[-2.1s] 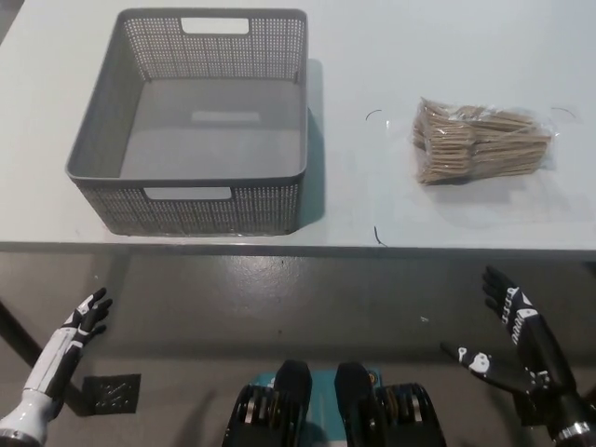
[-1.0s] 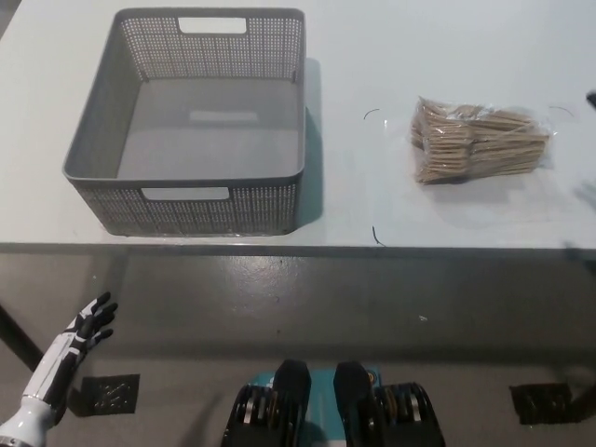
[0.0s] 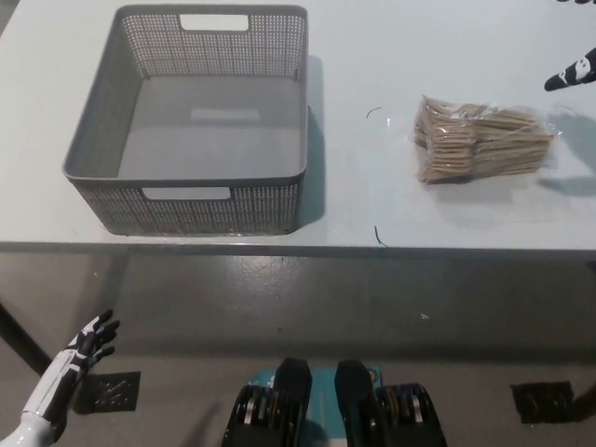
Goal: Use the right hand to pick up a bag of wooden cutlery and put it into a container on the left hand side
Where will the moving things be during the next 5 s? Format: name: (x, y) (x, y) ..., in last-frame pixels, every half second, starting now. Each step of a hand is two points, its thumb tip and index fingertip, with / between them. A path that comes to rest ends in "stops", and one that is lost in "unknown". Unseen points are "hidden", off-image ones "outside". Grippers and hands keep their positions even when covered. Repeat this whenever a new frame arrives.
bag of wooden cutlery: (481, 142) (481, 142) (481, 142) (481, 142) (481, 142) (475, 149) (471, 151) (471, 143) (473, 129) (495, 63) (493, 37)
left robot hand: (92, 332)/(111, 311) (94, 334)/(113, 313) (96, 336)/(115, 314) (100, 337)/(118, 314) (106, 338)/(125, 316) (115, 336)/(134, 313) (122, 329)/(142, 306) (126, 321)/(147, 298) (130, 310)/(151, 288) (133, 313)/(154, 291) (131, 326)/(153, 304)
right robot hand: (546, 88)/(545, 0) (531, 104)/(525, 23) (500, 126)/(490, 59) (491, 147)/(490, 87) (500, 161)/(503, 104) (478, 184)/(491, 124) (469, 184)/(482, 127) (468, 174)/(479, 119) (468, 161)/(477, 107) (479, 83)/(524, 50) (478, 39)/(527, 30)

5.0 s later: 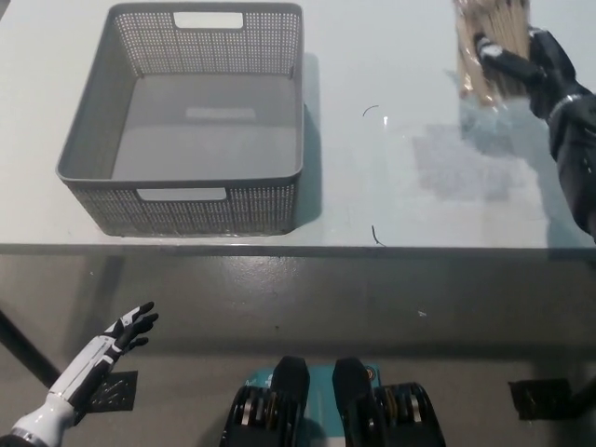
bag of wooden cutlery: (493, 37) (363, 6) (257, 15) (201, 43) (171, 69) (174, 96) (193, 166) stops
left robot hand: (131, 326)/(153, 304) (134, 328)/(155, 307) (140, 331)/(160, 310) (132, 321)/(155, 299) (115, 305)/(142, 281) (103, 301)/(130, 275) (102, 300)/(129, 273) (95, 294)/(122, 267) (88, 294)/(116, 265) (85, 300)/(112, 272) (79, 310)/(106, 282)
right robot hand: (478, 39)/(527, 30) (350, 7)/(389, 5) (236, 15)/(270, 0) (191, 58)/(211, 17) (186, 104)/(186, 42) (194, 119)/(187, 53) (206, 128)/(200, 57) (252, 35)/(274, 9) outside (453, 85)/(531, 49) (465, 246)/(533, 163)

